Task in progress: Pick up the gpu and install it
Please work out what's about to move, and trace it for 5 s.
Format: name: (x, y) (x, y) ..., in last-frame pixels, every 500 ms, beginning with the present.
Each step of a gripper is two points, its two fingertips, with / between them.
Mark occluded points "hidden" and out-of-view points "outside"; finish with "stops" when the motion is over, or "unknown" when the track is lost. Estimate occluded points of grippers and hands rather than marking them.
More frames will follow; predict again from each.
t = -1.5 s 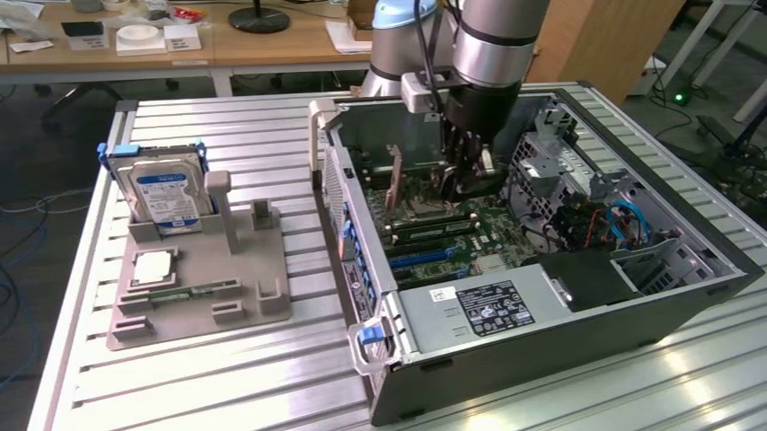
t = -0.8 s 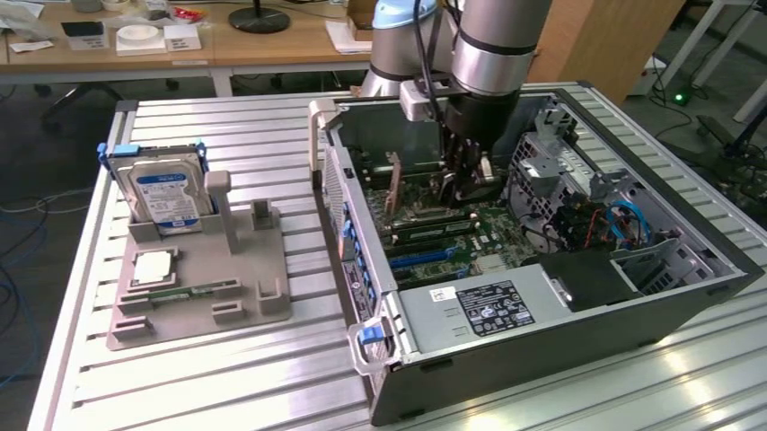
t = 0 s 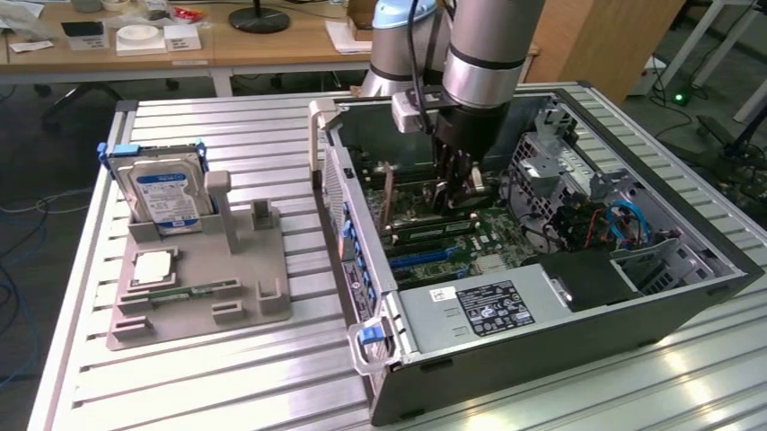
graphics card: (439, 201) (438, 203) (438, 205) (437, 208) (437, 211) (437, 214) (436, 217) (435, 221) (432, 225) (429, 229) (427, 231)
gripper: (444, 204)/(448, 215) (442, 208)/(446, 218) (442, 208)/(446, 218) (443, 211)/(448, 222) (441, 213)/(446, 224) (441, 217)/(446, 227) (443, 221)/(448, 232) (441, 224)/(445, 235) (438, 228)/(442, 239) (434, 232)/(439, 242) (433, 235)/(437, 246)

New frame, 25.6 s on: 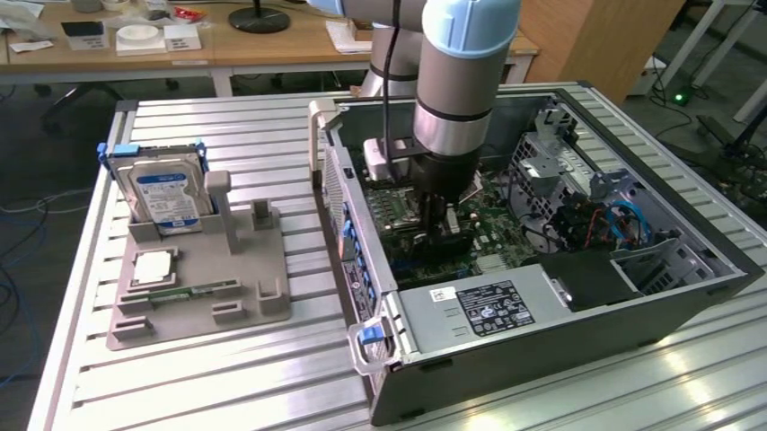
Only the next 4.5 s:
gripper: (425, 237)/(430, 252) (428, 229)/(433, 244) (431, 221)/(436, 236) (433, 227)/(434, 231) (433, 228)/(434, 229) (433, 228)/(434, 229) (433, 228)/(434, 229) (432, 229)/(432, 229) (429, 229)/(429, 229) (425, 226)/(425, 227)

